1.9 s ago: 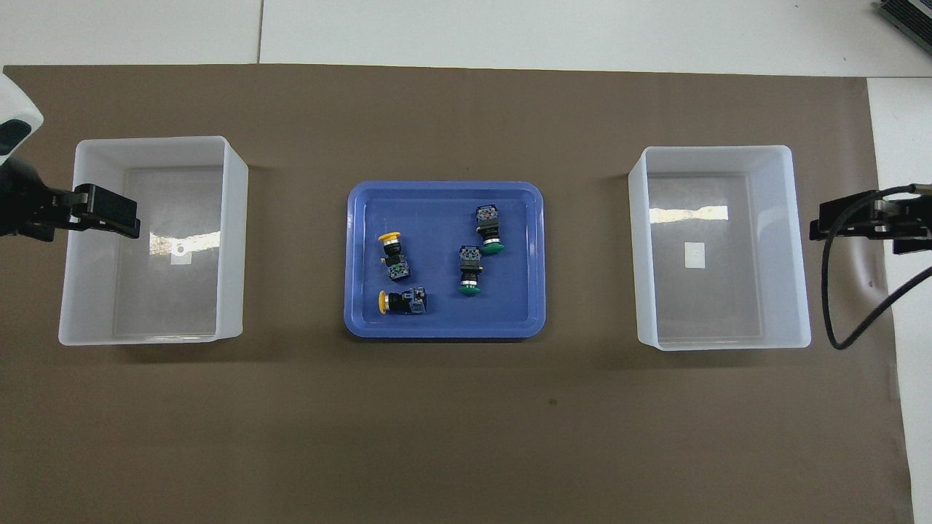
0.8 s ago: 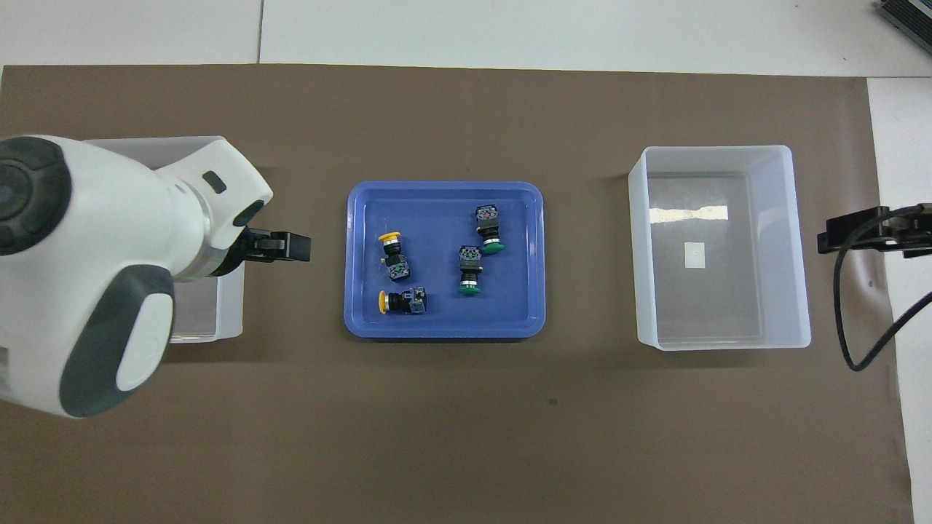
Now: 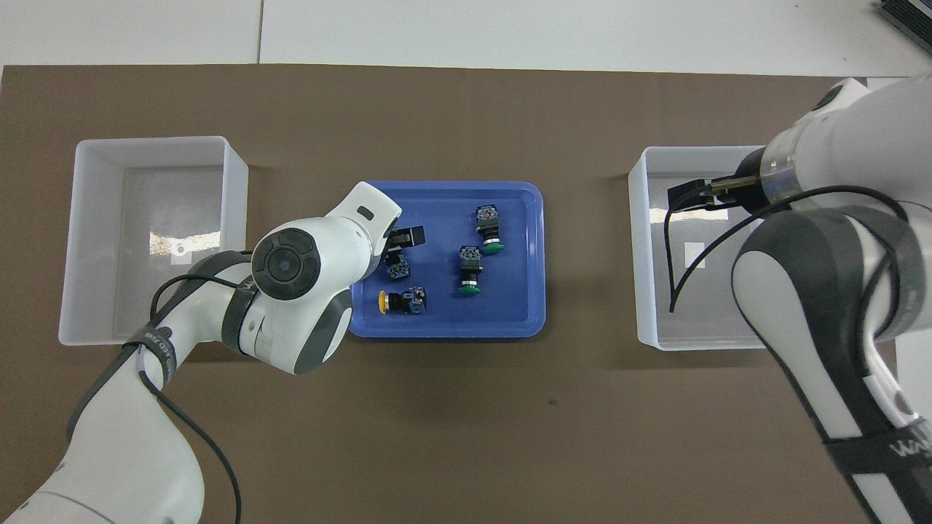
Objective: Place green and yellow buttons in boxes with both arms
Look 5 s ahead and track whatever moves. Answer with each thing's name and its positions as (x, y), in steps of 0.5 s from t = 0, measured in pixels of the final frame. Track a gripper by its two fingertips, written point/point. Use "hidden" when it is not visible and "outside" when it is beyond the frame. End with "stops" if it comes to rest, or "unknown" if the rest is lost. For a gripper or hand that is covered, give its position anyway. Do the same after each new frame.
yellow push button: (393, 256) (395, 256) (385, 244) (265, 200) (142, 201) (168, 240) (173, 243) hidden (173, 243) stops
green push button: (489, 230) (489, 230) (489, 230) (489, 230) (493, 229) (571, 199) (698, 186) (705, 210) (709, 224) stops
robot's left gripper: (410, 232)/(360, 240) (410, 238)/(375, 245) (392, 229)/(375, 233) (277, 179)/(258, 184) (153, 187)/(133, 187) (178, 225)/(160, 225) (193, 226)/(142, 227) (193, 177)/(133, 180) (340, 205)/(292, 235) (383, 251)/(362, 301) (414, 279)/(402, 329)
robot's right gripper: (744, 198)/(678, 203) (612, 196)/(556, 200) (547, 204)/(496, 209) (521, 215)/(471, 219) (500, 222)/(477, 224) (577, 192)/(552, 195) (711, 178)/(688, 190) (730, 208)/(709, 218) (740, 204)/(698, 222) (708, 197)/(653, 209) (592, 229)/(537, 232)

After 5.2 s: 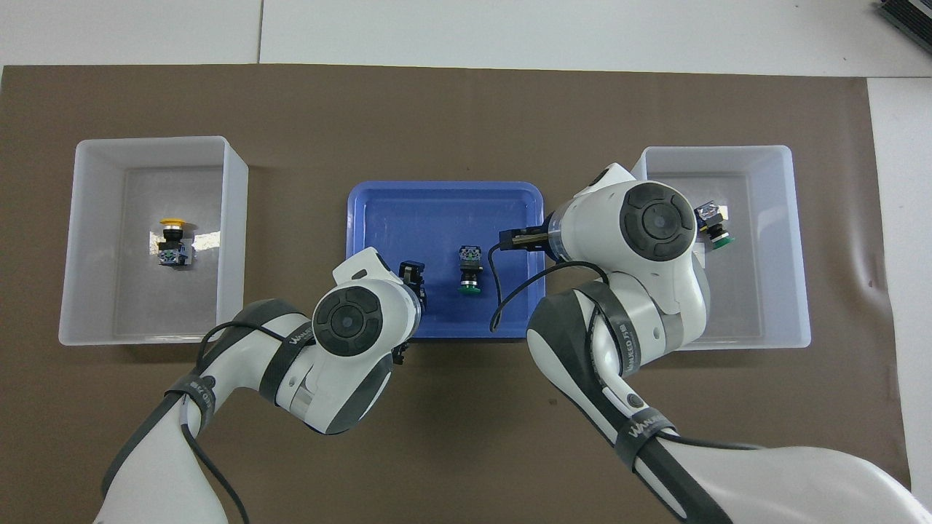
yellow push button: (402, 301) (402, 301) (394, 283) (326, 228) (206, 188) (159, 199) (137, 215) (134, 227) (137, 231) (146, 231) (150, 230)
green push button: (470, 271) (470, 271) (470, 271) (475, 269) (513, 242) (590, 230) (669, 231) (688, 244) (680, 256) stops
robot's left gripper: (417, 280)/(406, 330) (411, 276)/(406, 313) (409, 278)/(407, 296) (346, 210)/(342, 228) (225, 178)/(211, 192) (145, 189)/(125, 194) (138, 213)/(120, 214) (156, 227)/(138, 227) (152, 229)/(131, 230) (157, 226)/(125, 228) (137, 206)/(92, 207)
robot's right gripper: (569, 236)/(516, 239) (538, 243)/(487, 245) (503, 257)/(455, 263) (490, 262)/(466, 265) (515, 238)/(493, 239) (633, 204)/(611, 210) (693, 214)/(676, 228) (694, 231)/(681, 248) (712, 225)/(680, 261) (734, 196)/(680, 213) (771, 193)/(708, 190)

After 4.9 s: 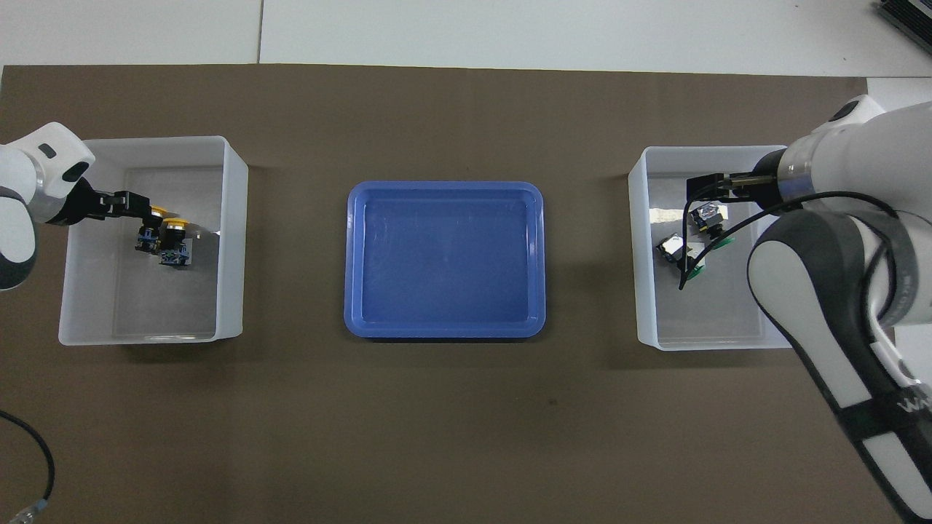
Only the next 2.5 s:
robot's left gripper: (143, 210)/(98, 211) (138, 195)/(85, 197) (156, 203)/(83, 203) (118, 249)/(36, 248) (128, 255)/(49, 254) (124, 247)/(44, 246)
robot's right gripper: (756, 193)/(695, 192) (848, 215)/(775, 205) (921, 244)/(843, 228) (924, 256)/(845, 240) (931, 251)/(846, 243) (931, 249)/(845, 242)

